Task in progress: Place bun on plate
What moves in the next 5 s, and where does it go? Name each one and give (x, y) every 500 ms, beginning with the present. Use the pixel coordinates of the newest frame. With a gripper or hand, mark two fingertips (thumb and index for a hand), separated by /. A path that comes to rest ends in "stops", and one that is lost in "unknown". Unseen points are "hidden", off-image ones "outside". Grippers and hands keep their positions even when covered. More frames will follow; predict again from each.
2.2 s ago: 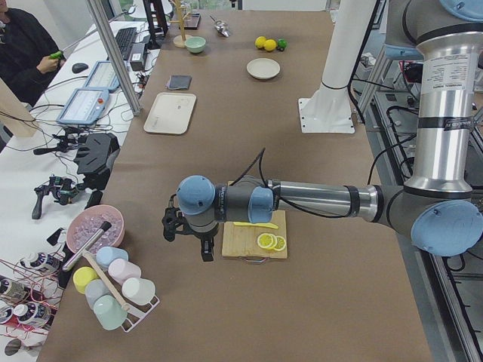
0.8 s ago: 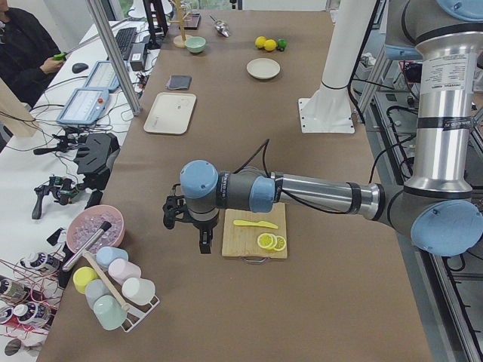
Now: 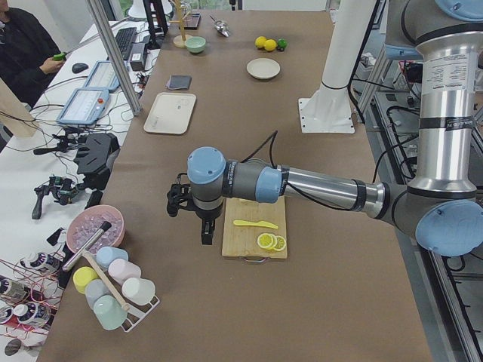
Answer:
round cream plate: (263, 69) (263, 69) (263, 69) (263, 69) (263, 69) (263, 69) (263, 69) (263, 69) (263, 69) (253, 80) (244, 90)
robot's left gripper: (209, 240)/(212, 214) (214, 240)/(217, 214) (215, 241)/(218, 214) (219, 215)/(218, 191) (226, 198)/(226, 175) (232, 181)/(230, 160) (233, 175)/(229, 154) (233, 173)/(229, 152) (232, 172)/(228, 152) (236, 182)/(231, 163) (245, 198)/(241, 181)
robot's right gripper: (234, 12)/(232, 6) (233, 12)/(231, 6) (232, 13)/(230, 7) (231, 18)/(229, 13) (236, 30)/(234, 25) (241, 41)/(239, 36) (250, 56)/(248, 51) (258, 64)/(256, 60) (258, 66)/(258, 64) (253, 69)/(253, 68) (244, 80)/(244, 80)

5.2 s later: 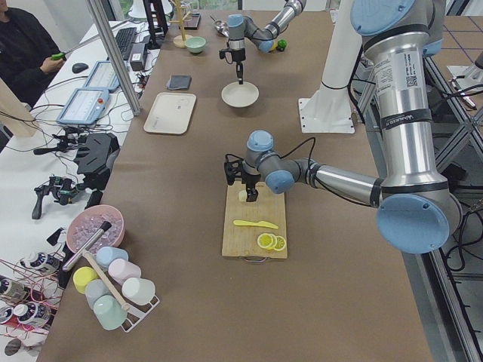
pale bun: (247, 195) (247, 196) (247, 197) (246, 195) (242, 180) (234, 147) (234, 131) (237, 119) (240, 111) (243, 110) hidden
round cream plate: (240, 94) (240, 100) (240, 106) stops
human hand: (60, 60)/(63, 63) (59, 60)/(62, 63) (58, 60)/(61, 63) (58, 60)/(61, 63) (57, 60)/(60, 63) (57, 60)/(60, 63) (55, 58)/(60, 63) (53, 56)/(60, 63) stops
robot's left gripper: (248, 201)/(244, 185) (248, 206)/(245, 192) (247, 203)/(245, 193) (246, 199)/(245, 193) (246, 191)/(245, 185) (236, 155)/(236, 150) (231, 116)/(230, 112) (235, 111)/(233, 107) (240, 112)/(239, 108) (243, 111)/(242, 106) (242, 111)/(239, 99)
robot's right gripper: (241, 86)/(241, 86) (240, 93)/(240, 93) (241, 97)/(241, 96) (240, 97)/(241, 94) (235, 91)/(237, 87) (226, 77)/(229, 73) (221, 57)/(222, 54) (223, 49)/(224, 45) stops

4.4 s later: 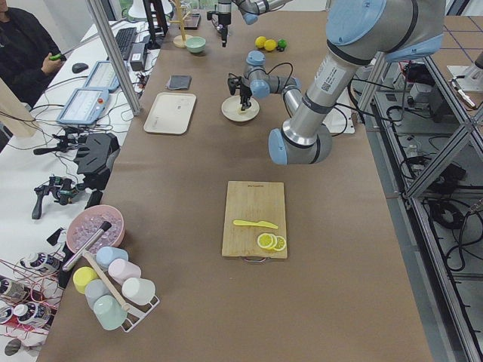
robot's left gripper: (243, 111)/(241, 107) (244, 112)/(240, 101) (230, 117)/(229, 103) (205, 161)/(210, 146) (179, 212)/(186, 193) (185, 228)/(191, 204) (194, 243)/(197, 218) (195, 245)/(198, 220) (192, 239)/(196, 214) (192, 235)/(196, 211) (193, 239)/(197, 215)
robot's right gripper: (224, 49)/(225, 45) (224, 49)/(225, 45) (222, 46)/(223, 42) (217, 28)/(217, 24) (221, 14)/(221, 9) (227, 13)/(226, 7) (229, 13)/(229, 7) (229, 16)/(228, 9) (229, 18)/(227, 11) (227, 24)/(225, 17) (227, 26)/(224, 19)

